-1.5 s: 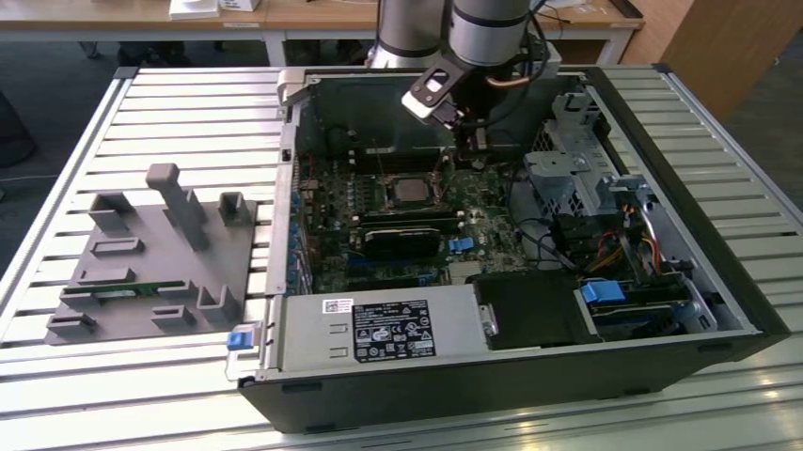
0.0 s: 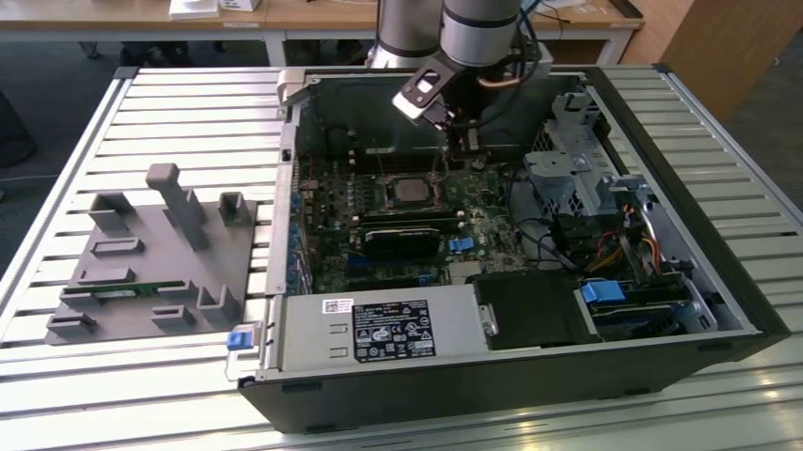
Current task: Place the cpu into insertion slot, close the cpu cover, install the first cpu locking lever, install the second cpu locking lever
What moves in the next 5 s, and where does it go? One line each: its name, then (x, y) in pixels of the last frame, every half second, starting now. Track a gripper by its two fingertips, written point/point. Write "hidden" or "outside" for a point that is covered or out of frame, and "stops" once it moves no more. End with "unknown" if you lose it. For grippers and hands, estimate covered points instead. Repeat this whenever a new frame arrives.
gripper: (454, 175)/(454, 175) (451, 175)/(451, 175) (449, 176)/(449, 175) (447, 176)/(447, 176) (445, 178)/(445, 177) (444, 181)/(444, 181) stops

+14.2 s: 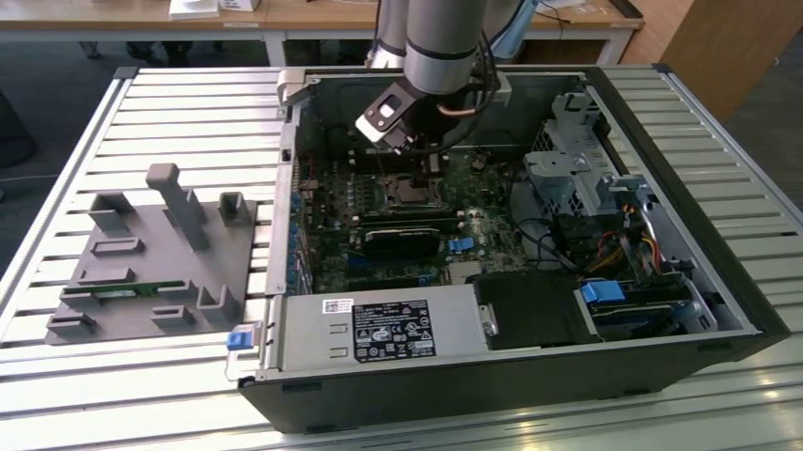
metal cpu locking lever: (424, 187) (423, 188) (422, 189) (420, 190) (420, 191) (419, 193) (418, 194) (417, 195) stops
gripper: (419, 193)/(419, 192) (418, 193)/(418, 193) (416, 194)/(416, 193) (414, 194)/(414, 193) (413, 194)/(413, 194) (412, 194)/(412, 194) (411, 194)/(411, 194) (408, 195)/(408, 195) (404, 196)/(404, 196) stops

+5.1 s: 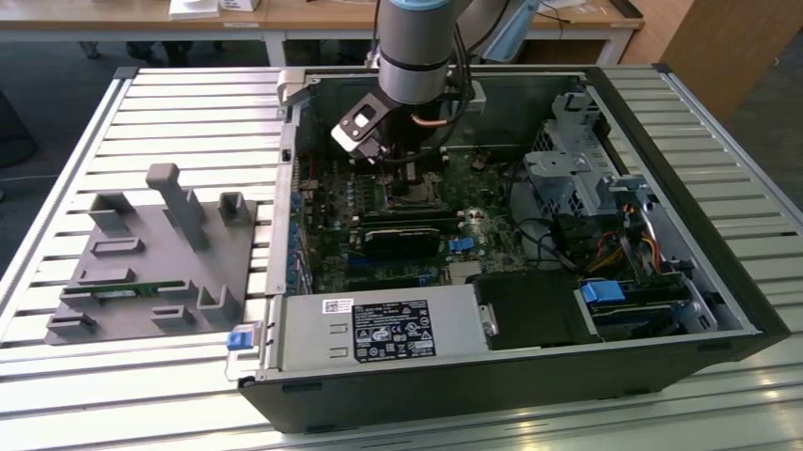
gripper: (400, 199)/(400, 199) (401, 200)/(401, 199) (402, 197)/(402, 197) (403, 195)/(403, 195) (407, 195)/(407, 195) (411, 195)/(411, 195) stops

